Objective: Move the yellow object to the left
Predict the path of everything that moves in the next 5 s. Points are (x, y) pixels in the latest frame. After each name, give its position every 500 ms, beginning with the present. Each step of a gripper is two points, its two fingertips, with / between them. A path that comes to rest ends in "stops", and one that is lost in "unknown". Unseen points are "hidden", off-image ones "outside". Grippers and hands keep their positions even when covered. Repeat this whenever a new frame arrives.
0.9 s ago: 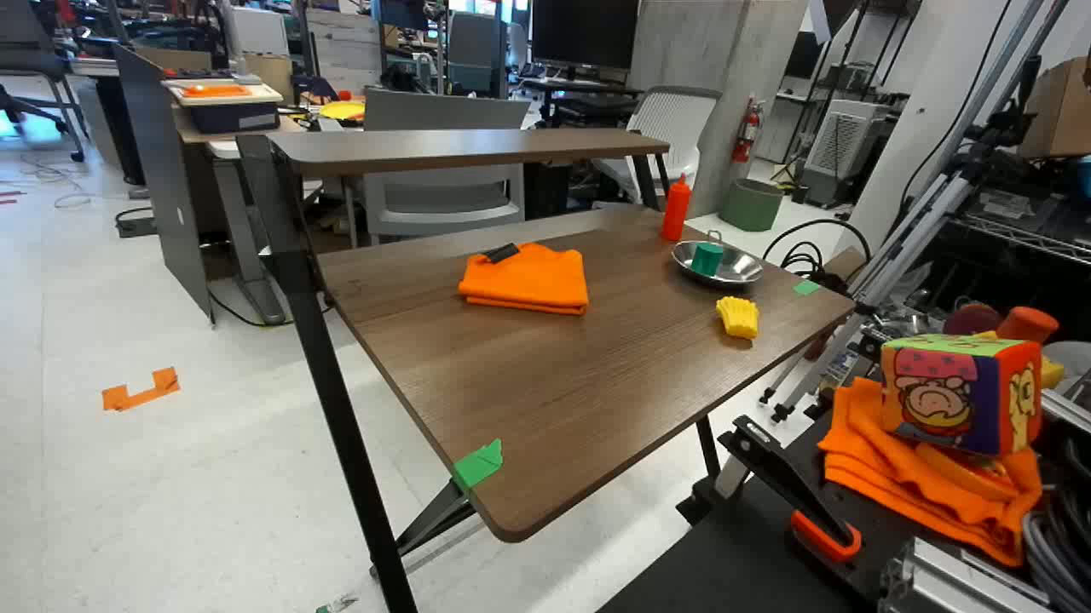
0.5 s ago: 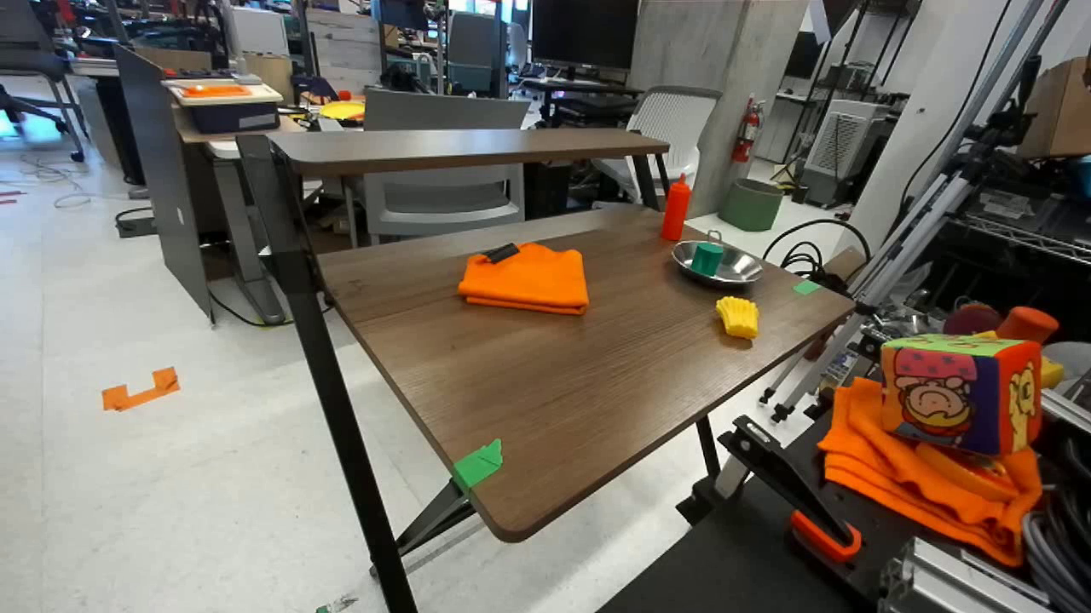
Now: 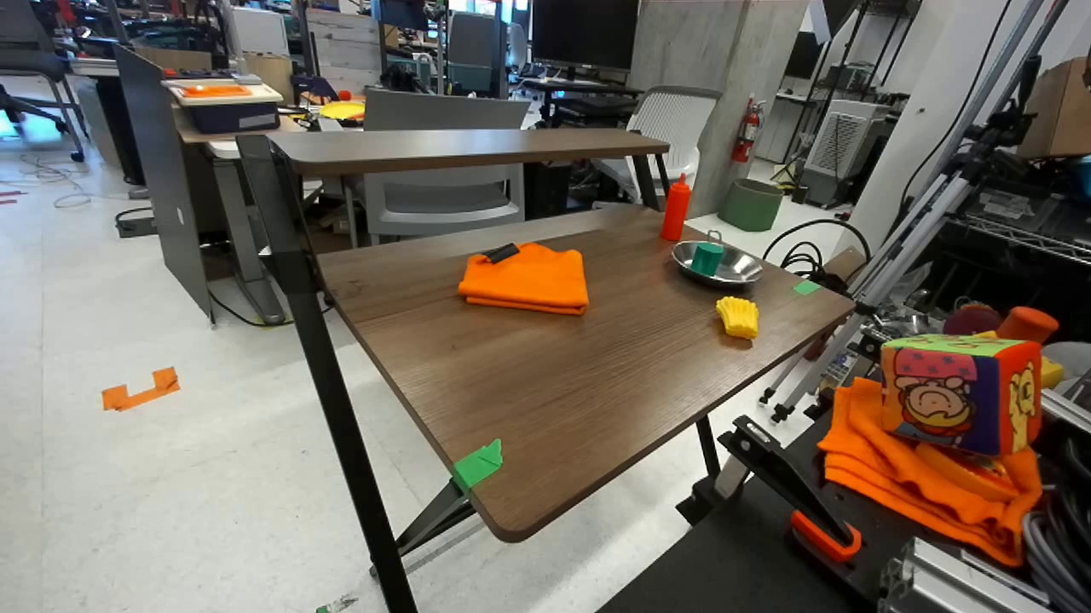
yellow toy: (738, 317) (738, 317) (738, 317) (738, 317) (738, 317) (738, 317) (738, 317) (733, 314) (722, 295) (686, 259) (620, 244)
black robot gripper: outside (854, 31)/(914, 54) (830, 126)/(893, 141) (794, 201)/(865, 207) (747, 245)/(818, 249) (719, 280)/(789, 278) (700, 310)/(768, 304) (703, 320)/(750, 312) (704, 302)/(734, 292) (668, 267)/(700, 254) (600, 254)/(634, 238)

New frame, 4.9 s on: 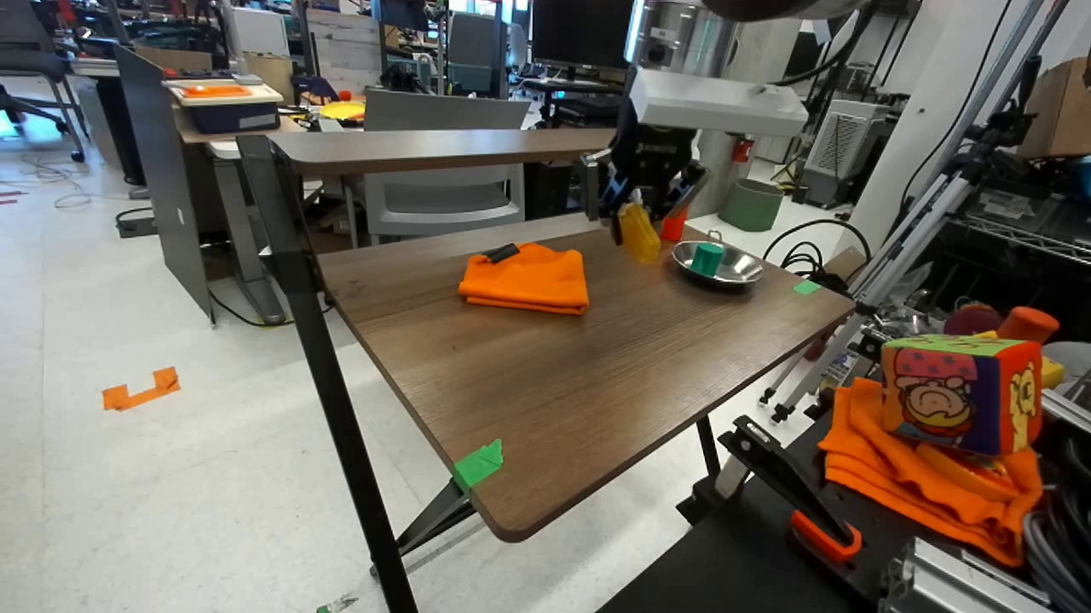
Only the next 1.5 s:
yellow toy: (639, 233) (569, 273) (554, 302) (544, 329)
black robot gripper: (619, 243)/(653, 228) (547, 283)/(581, 266) (526, 311)/(573, 292) (509, 337)/(569, 317)

